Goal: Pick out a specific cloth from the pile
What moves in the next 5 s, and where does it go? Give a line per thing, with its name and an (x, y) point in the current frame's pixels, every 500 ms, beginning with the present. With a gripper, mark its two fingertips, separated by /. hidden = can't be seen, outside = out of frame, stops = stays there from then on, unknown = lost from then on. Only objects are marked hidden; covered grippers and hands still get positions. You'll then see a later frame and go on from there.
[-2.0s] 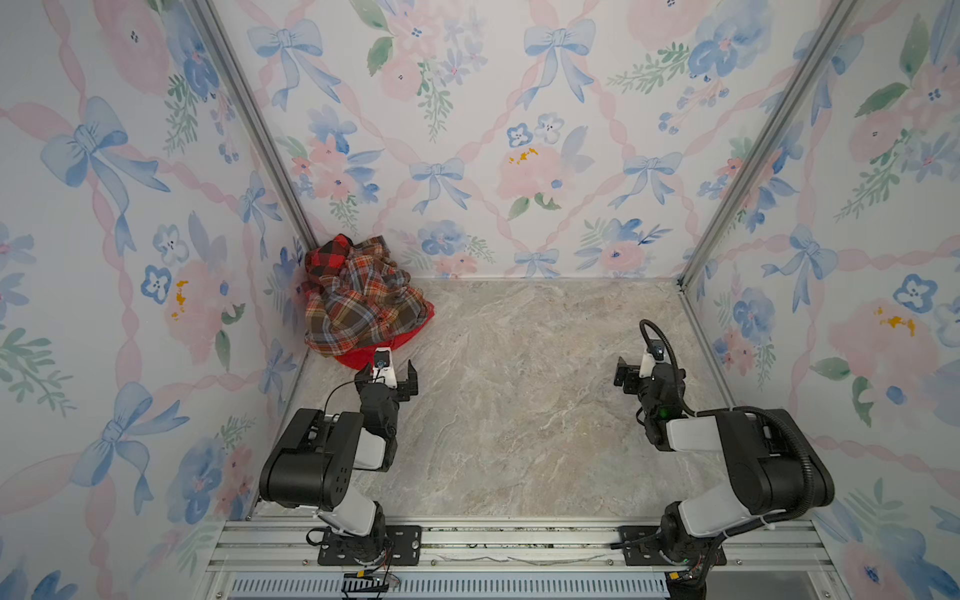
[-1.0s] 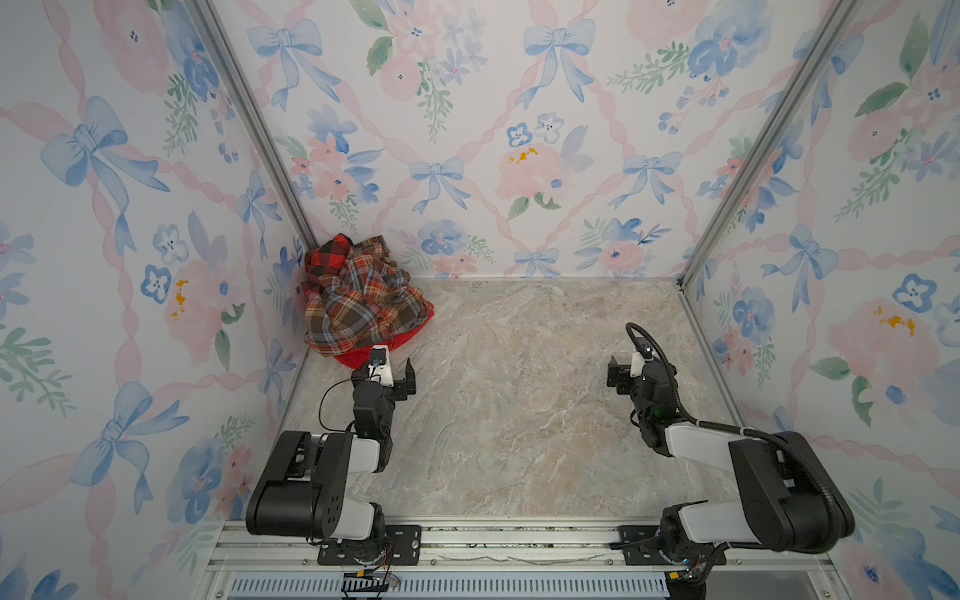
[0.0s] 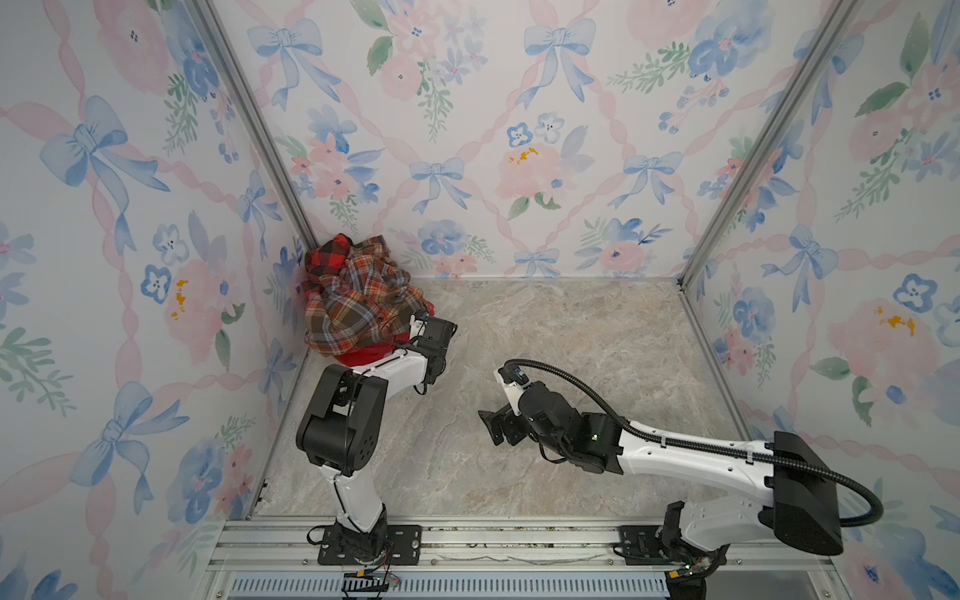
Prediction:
solid red cloth: (378, 325) (378, 325) (378, 325) (378, 325) (375, 320) (386, 319) (418, 311) (494, 308) (523, 385) stops
brown multicolour plaid cloth: (362, 300) (363, 304) (363, 304) (363, 303) (359, 297) (361, 286) (398, 291) (406, 309) stops
robot's left gripper: (394, 352)/(412, 354) (392, 345)/(405, 351) (391, 340)/(402, 346) (385, 342)/(394, 347) (387, 329)/(389, 330) (358, 283)/(360, 282) (382, 242)/(385, 242) (533, 129)/(536, 130) (549, 335)/(566, 345) (392, 373)/(438, 378) (405, 400)/(448, 409)
robot's right gripper: (480, 413)/(513, 391) (483, 411)/(517, 389) (486, 411)/(520, 389) (489, 413)/(523, 392) (492, 414)/(526, 392) (490, 411)/(524, 390) (500, 402)/(535, 382) (543, 386)/(582, 373) (638, 395)/(684, 396) (528, 384)/(562, 364) (497, 381)/(523, 362)

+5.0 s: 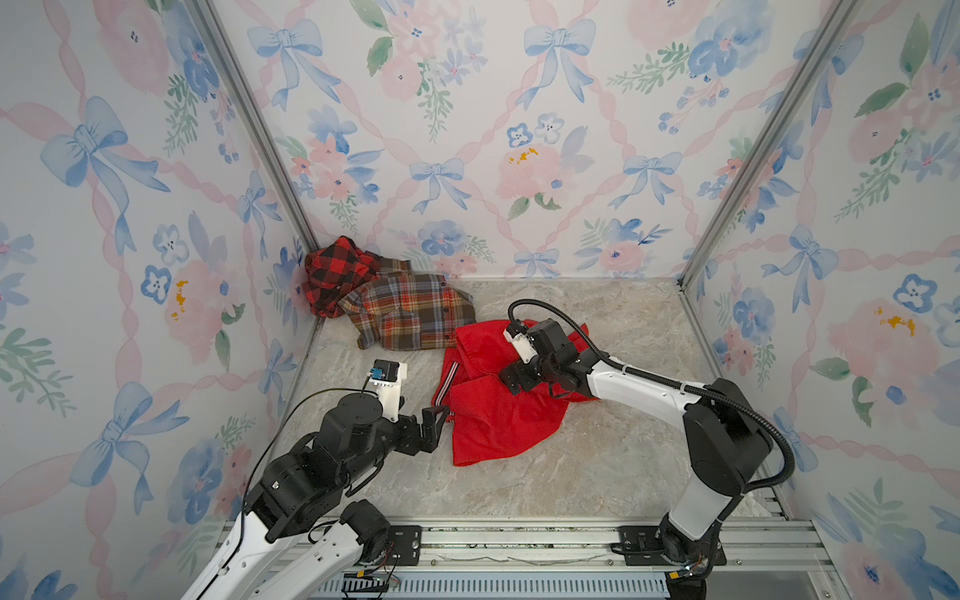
solid red cloth: (519, 388) (501, 400) (526, 364) (592, 339) (641, 321) (643, 346) (643, 360) (642, 361) (640, 359) (636, 353) (631, 347)
robot's left gripper: (405, 400)/(448, 409) (408, 397)/(450, 405) (419, 376)/(462, 386) (441, 355)/(482, 367) (446, 356)/(487, 369) (445, 362)/(485, 376) (459, 365)/(497, 383) (473, 370)/(509, 390) (508, 378)/(538, 408) stops
robot's right gripper: (499, 377)/(526, 359) (483, 395)/(494, 385) (535, 306)/(537, 306) (665, 198)/(667, 198) (666, 252)/(668, 252) (691, 298)/(692, 298) (639, 323)/(640, 323) (635, 309)/(667, 314) (633, 382)/(666, 395) (636, 425)/(667, 440) (643, 418)/(644, 418)

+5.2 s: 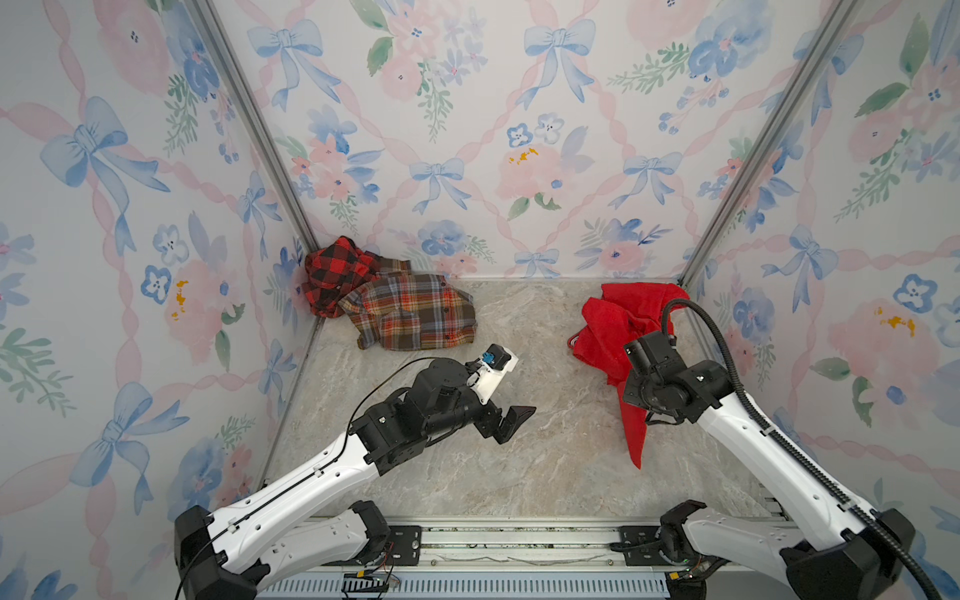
solid red cloth: (630, 345) (627, 343) (627, 338) (622, 336) (622, 336) (622, 336) (623, 334) (619, 339) (617, 353) (619, 371) (621, 371)
robot's left gripper: (502, 376)/(533, 410) (501, 370)/(534, 403) (499, 369)/(532, 401) (496, 370)/(530, 401) (496, 372)/(529, 402) (491, 370)/(526, 399) (486, 370)/(521, 400) (485, 374)/(520, 403) (484, 379)/(518, 409) stops
robot's right gripper: (642, 392)/(643, 392) (650, 321)/(650, 321) (639, 337)/(642, 339) (641, 308)/(674, 320) (649, 286)/(679, 300) (639, 295)/(653, 303) (645, 298)/(646, 298) (633, 308)/(634, 308) (606, 361)/(607, 361) (602, 369)/(615, 373) (610, 317)/(635, 324)

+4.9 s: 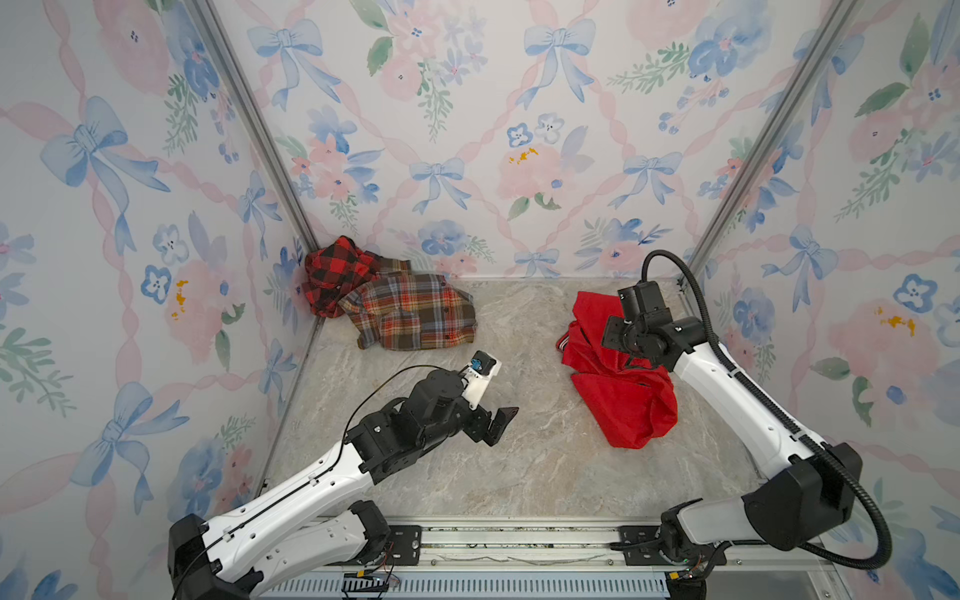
solid red cloth: (621, 371) (622, 375) (624, 375) (624, 375) (624, 375) (621, 373) (607, 362) (600, 345) (599, 346) (602, 347) (645, 333)
robot's right gripper: (608, 332)/(633, 339) (600, 340)/(621, 347) (607, 337)/(635, 345) (605, 378)/(636, 379) (591, 418)/(620, 414) (604, 416)/(605, 416) (580, 372)/(580, 372) (632, 311)/(632, 311) (591, 326)/(595, 327) (587, 323)/(610, 329) (630, 302)/(657, 311)

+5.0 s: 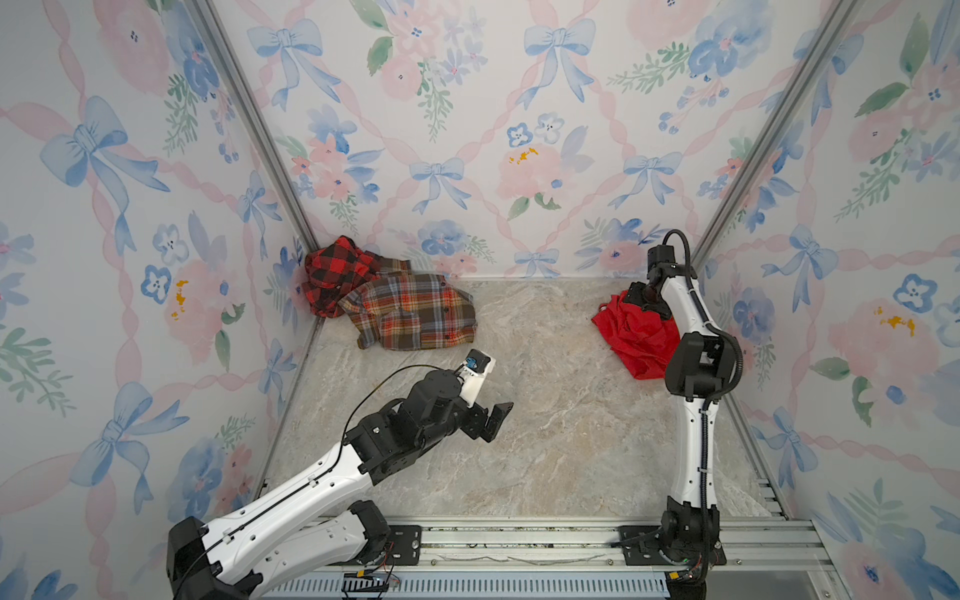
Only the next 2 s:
robot's left gripper: (475, 379)/(511, 405) (467, 371)/(504, 398) (421, 352)/(467, 366) (334, 394)/(376, 380) (361, 377)/(399, 371)
robot's right gripper: (630, 304)/(656, 313) (630, 290)/(663, 300) (633, 295)/(673, 304) (642, 385)/(684, 392) (622, 386)/(659, 388)

